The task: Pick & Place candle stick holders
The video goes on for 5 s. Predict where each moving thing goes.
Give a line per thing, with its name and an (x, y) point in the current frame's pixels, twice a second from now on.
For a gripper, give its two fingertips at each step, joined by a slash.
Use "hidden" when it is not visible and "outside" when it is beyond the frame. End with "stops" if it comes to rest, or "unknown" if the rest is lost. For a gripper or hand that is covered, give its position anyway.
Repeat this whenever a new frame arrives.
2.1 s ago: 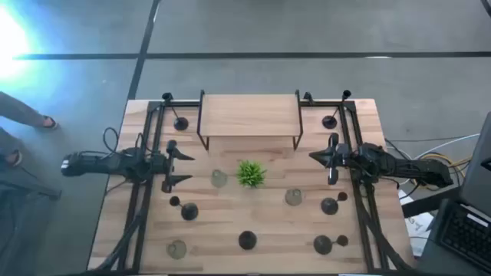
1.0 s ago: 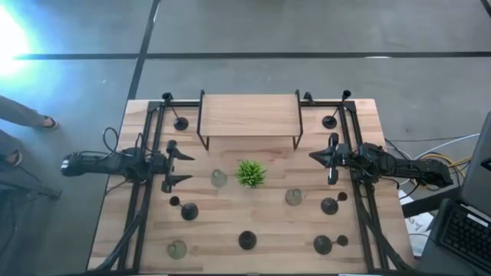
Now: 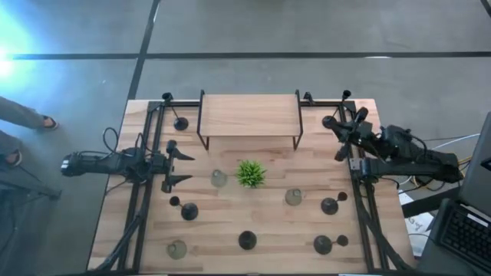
black candlestick holder: (335, 112) (335, 112) (335, 112) (335, 112) (335, 112) (335, 112) (335, 110) (330, 101) (313, 87) (292, 81) (289, 81)
robot's right gripper: (326, 123)/(326, 123) (331, 120)/(331, 120) (333, 118)/(337, 117) (334, 112)/(342, 111) (335, 108)/(345, 107) (334, 103)/(343, 102) (337, 102)/(337, 102) (338, 93)/(338, 93) (326, 73)/(327, 73) (288, 73)/(288, 73) (289, 71)/(289, 71)

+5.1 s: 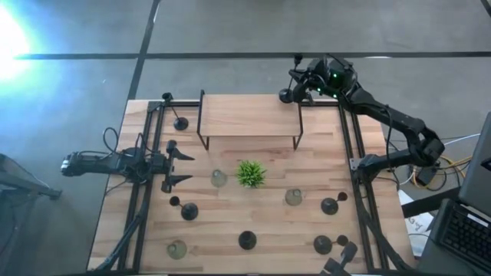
robot's right gripper: (289, 72)/(290, 72) (287, 75)/(287, 75) (289, 76)/(289, 76) (288, 77)/(289, 76) (292, 80)/(297, 74) (308, 98)/(313, 90) (323, 138)/(324, 132) (330, 174)/(329, 171) (327, 197)/(327, 196) (339, 217)/(339, 216) (354, 225)/(354, 224)

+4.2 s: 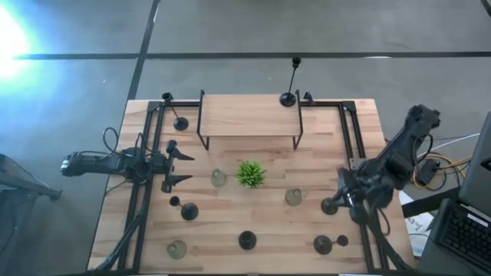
black candlestick holder: (330, 244) (330, 244) (330, 244) (330, 244) (330, 244) (330, 244) (330, 244) (330, 244) (330, 244) (326, 232) (305, 173)
robot's right gripper: (329, 206)/(329, 205) (344, 224)/(344, 222) (355, 230)/(355, 228) (351, 231)/(351, 222) (347, 239)/(345, 226) (347, 240)/(343, 228) (342, 245)/(337, 235) (338, 248)/(334, 240) (335, 243)/(334, 242) (332, 236)/(332, 235) (313, 169)/(313, 169)

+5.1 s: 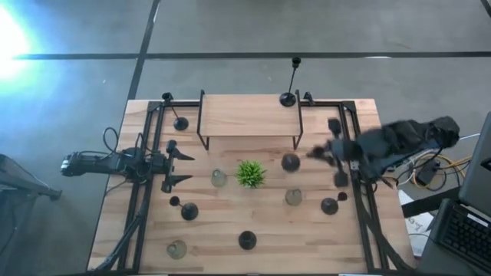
black candlestick holder: (301, 159) (298, 144) (295, 128) (292, 113) stops
robot's right gripper: (307, 155)/(307, 155) (289, 116)/(289, 116) (291, 103)/(291, 103) (293, 104)/(293, 104) (292, 105)/(293, 104) (295, 106)/(297, 100) (312, 116)/(314, 109) (310, 154)/(310, 150) (305, 175)/(305, 173) (303, 180)/(304, 177) (304, 187)/(305, 184)

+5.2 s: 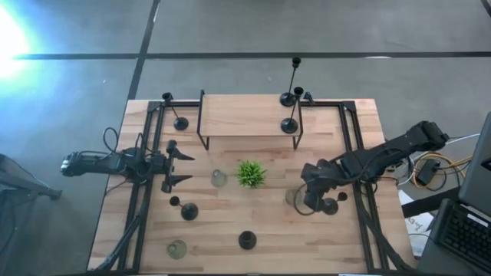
clear glass holder: (294, 197) (294, 197) (294, 197) (292, 197) (289, 196) (288, 188) (285, 182) (275, 158) (260, 140) (248, 135) (245, 127)
robot's right gripper: (306, 193)/(307, 190) (307, 200)/(309, 195) (299, 202)/(302, 193) (292, 202)/(294, 193) (287, 197)/(289, 190) (285, 186)/(288, 180) (279, 182)/(283, 176) (271, 162)/(275, 155) (265, 134)/(271, 129) (246, 136)/(252, 132) (241, 120)/(248, 117)

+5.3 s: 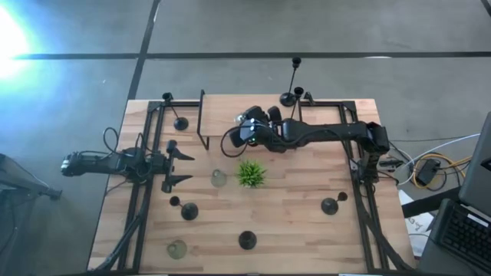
robot's right gripper: (243, 118)/(249, 114) (247, 118)/(253, 114) (249, 118)/(256, 115) (248, 119)/(254, 116) (245, 117)/(253, 112) (244, 112)/(252, 107) (240, 132)/(245, 127) (252, 156)/(252, 156) (256, 142)/(256, 142) (250, 133)/(250, 133) (250, 127)/(250, 127)

